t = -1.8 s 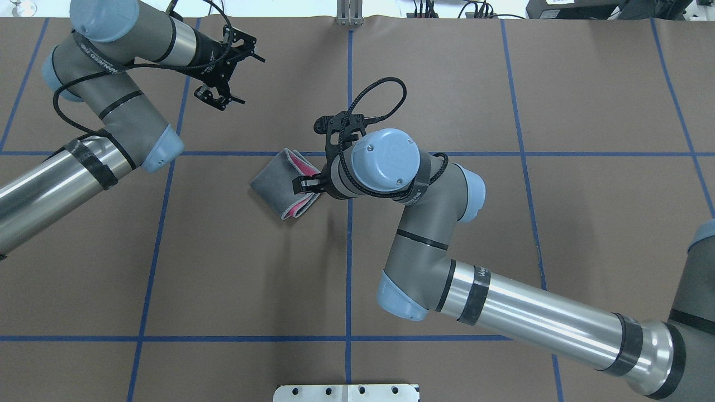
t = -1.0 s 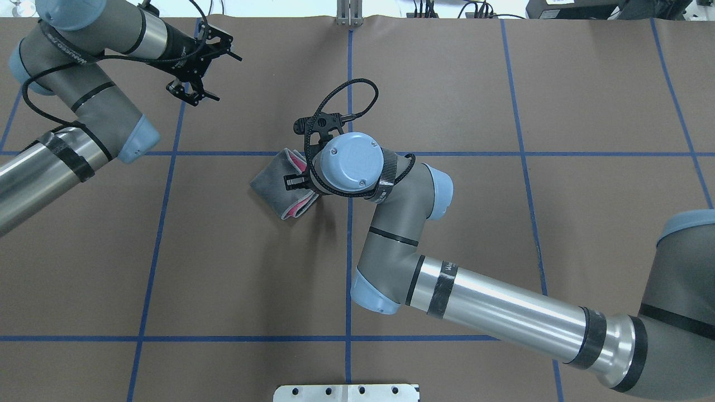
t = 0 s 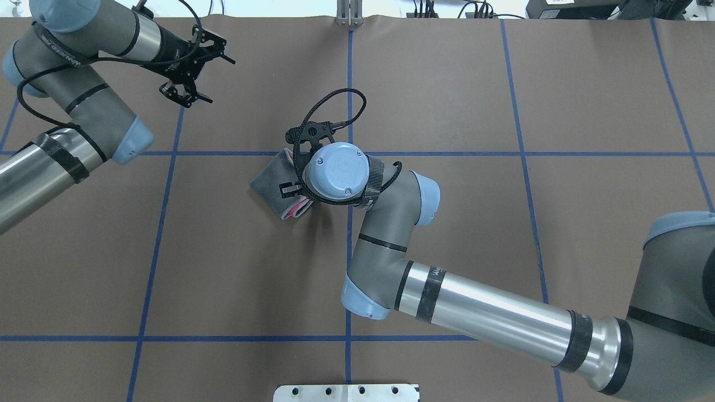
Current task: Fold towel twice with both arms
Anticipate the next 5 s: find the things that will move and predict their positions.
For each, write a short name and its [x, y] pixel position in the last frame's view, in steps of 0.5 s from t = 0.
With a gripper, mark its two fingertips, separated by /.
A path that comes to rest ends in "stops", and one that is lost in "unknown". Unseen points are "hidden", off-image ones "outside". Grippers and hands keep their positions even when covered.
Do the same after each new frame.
robot's right gripper: [300, 189]/[321, 184] [303, 189]/[321, 184] [307, 187]/[316, 185] [312, 186]/[312, 186] [313, 185]/[313, 185] [306, 187]/[322, 183] [306, 187]/[324, 183] [312, 186]/[318, 185] [313, 183]/[313, 183] [317, 171]/[317, 171] [326, 167]/[326, 167]

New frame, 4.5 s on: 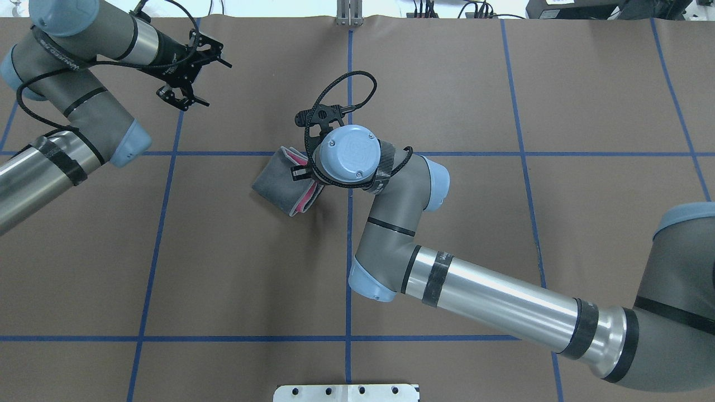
folded grey and pink towel: [289, 182] [295, 179] [305, 175] [311, 173] stops
robot's left gripper: [208, 103]/[229, 68] [208, 103]/[229, 68] [209, 103]/[230, 68] [207, 103]/[228, 69] [185, 96]/[209, 64] [111, 77]/[139, 51] [37, 48]/[81, 35] outside outside outside outside
robot's right gripper: [317, 171]/[317, 171] [326, 167]/[326, 167] [335, 156]/[335, 156] [345, 137]/[356, 135] [387, 114]/[424, 109] [471, 95]/[510, 87] [580, 83]/[624, 67] [679, 107]/outside outside outside outside

